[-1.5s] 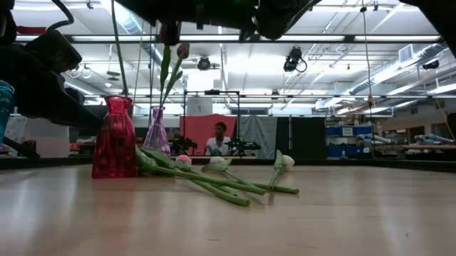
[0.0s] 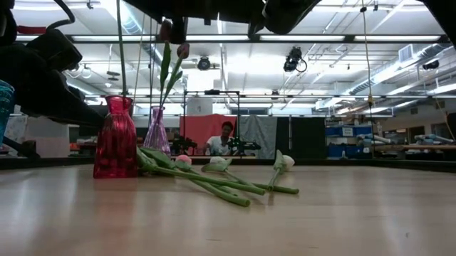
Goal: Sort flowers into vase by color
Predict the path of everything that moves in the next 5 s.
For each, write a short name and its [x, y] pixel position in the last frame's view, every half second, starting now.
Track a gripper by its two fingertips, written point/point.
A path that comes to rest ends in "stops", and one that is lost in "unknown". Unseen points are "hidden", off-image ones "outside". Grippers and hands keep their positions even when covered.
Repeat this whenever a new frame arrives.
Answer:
pink tulip: [120, 37] [125, 50] [131, 63] stops
pink tulip: [201, 176] [201, 176] [201, 176] [201, 176] [201, 176] [201, 176] [204, 176] [208, 176] [212, 176] [243, 171] [263, 155]
pink tulip: [185, 175] [185, 175] [185, 175] [185, 175] [185, 175] [185, 175] [186, 175] [187, 176] [187, 176] [194, 176] [198, 176]
white tulip: [192, 172] [192, 172] [192, 172] [192, 172] [192, 172] [192, 172] [193, 172] [194, 172] [195, 172] [202, 173] [207, 173]
white tulip: [235, 174] [235, 174] [235, 174] [235, 174] [235, 174] [235, 174] [236, 174] [236, 175] [237, 175] [272, 173] [293, 172]
white tulip: [280, 169] [280, 169] [280, 169] [280, 169] [280, 169] [280, 169] [280, 169] [280, 169] [280, 169] [324, 172] [351, 174]
tulip with broad green leaves: [182, 173] [182, 173] [182, 173] [182, 173] [182, 173] [182, 173] [184, 172] [188, 171] [192, 170] [197, 170] [199, 170]
robot's left gripper: [109, 124]/[102, 120] [105, 127]/[96, 122] [103, 125]/[93, 119] [101, 104]/[90, 95] [100, 94]/[88, 82] [102, 89]/[92, 73] [96, 91]/[82, 72] [96, 93]/[83, 74] [94, 92]/[80, 72] stops
robot's right gripper: outside [111, 37]/[117, 47] [131, 71]/[140, 81] [162, 71]/[170, 79] [173, 118]/[182, 125] [194, 146]/[203, 147] [188, 145]/[196, 148] [190, 167]/[201, 166] [205, 183]/[213, 178] [237, 186]/[238, 186] [244, 148]/[244, 148]

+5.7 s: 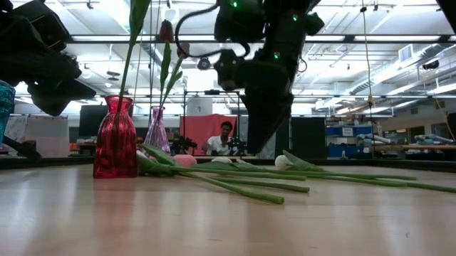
pink tulip: [279, 170] [279, 170] [234, 116] [189, 61] [156, 30] [140, 33] [124, 37] [124, 48] [137, 64] stops
robot's left gripper: [94, 93]/[79, 74] [95, 93]/[81, 74] [95, 93]/[81, 74] [94, 95]/[80, 77] [97, 98]/[85, 82] [96, 104]/[86, 90] [99, 102]/[91, 89] [97, 103]/[87, 89] [92, 106]/[80, 90] [95, 105]/[84, 90] [96, 104]/[87, 90]
robot's right gripper: [251, 154]/[255, 155] [263, 173]/[265, 173] [287, 174]/[288, 174] [217, 112]/[217, 112] [154, 25]/[154, 25] outside outside [114, 37]/[115, 39] [176, 95]/[178, 98] [179, 152]/[186, 155] [168, 152]/[178, 152]

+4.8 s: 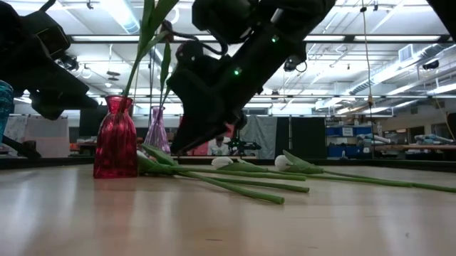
pink tulip: [198, 176] [209, 167] [220, 158] [232, 149] [224, 99] [217, 49] [188, 39] [153, 39] [123, 41] [114, 49] [104, 57]
white tulip: [207, 173] [214, 171] [221, 169] [228, 168] [231, 168] stops
tulip with broad green leaves: [199, 170] [203, 171] [206, 171] stops
robot's left gripper: [96, 104]/[87, 90] [96, 104]/[86, 88] [95, 104]/[85, 88] [91, 106]/[79, 89] [91, 106]/[79, 89] [88, 107]/[75, 89] [95, 104]/[85, 87] [95, 104]/[85, 88] [96, 106]/[88, 90] [92, 108]/[81, 91] [92, 108]/[81, 91]
robot's right gripper: [172, 151]/[182, 151] [174, 169]/[184, 167] [205, 181]/[212, 179] [223, 150]/[225, 150] [236, 85]/[237, 86] [203, 13]/[203, 15] outside outside outside [142, 58]/[144, 66] [202, 145]/[205, 144]

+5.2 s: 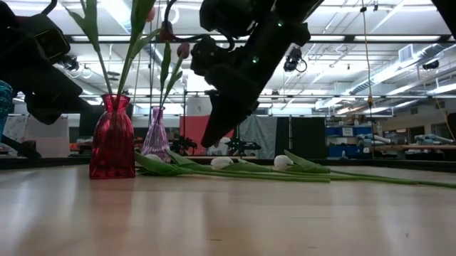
white tulip: [234, 169] [234, 169] [234, 169] [239, 151] [250, 92] [261, 32] [232, 18] hidden hidden hidden hidden
robot's left gripper: [91, 108]/[80, 92] [87, 112]/[74, 95] [55, 119]/[29, 96] [57, 113]/[26, 89] [29, 84]/outside [20, 63]/outside [25, 49]/outside outside outside outside outside
robot's right gripper: [205, 147]/[208, 146] [228, 175]/[230, 172] [245, 179]/[245, 179] [252, 154]/[252, 154] [233, 57]/[234, 57] outside outside outside outside outside outside

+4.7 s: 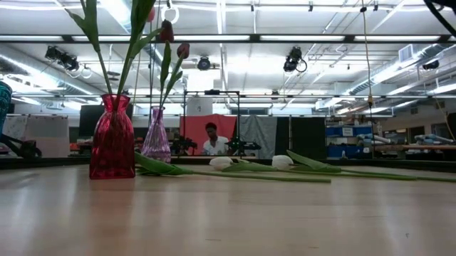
white tulip: [296, 170] [296, 170] [296, 170] [296, 170] [296, 170] [296, 170] [296, 170] [296, 170] [296, 170] [296, 170] [282, 149]
robot's left gripper: outside outside outside outside outside outside [22, 4]/outside [41, 48]/[8, 25] [31, 43]/outside stops
robot's right gripper: outside outside [34, 17]/[60, 27] [130, 62]/[143, 66] [170, 39]/[176, 50] [231, 81]/[235, 87] [241, 90]/[244, 95] [294, 137]/[297, 138] [291, 153]/[295, 154] [279, 166]/[283, 165] [281, 183]/[283, 181]

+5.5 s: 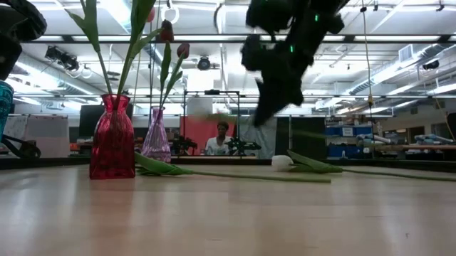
white tulip: [269, 127] [224, 55] [232, 27] hidden hidden hidden hidden hidden hidden hidden hidden
robot's left gripper: [15, 45]/outside [17, 48]/outside [3, 55]/outside [6, 57]/outside [3, 36]/outside outside outside outside outside outside outside
robot's right gripper: [256, 130]/[256, 130] [211, 50]/[211, 50] outside outside outside outside outside outside outside outside outside

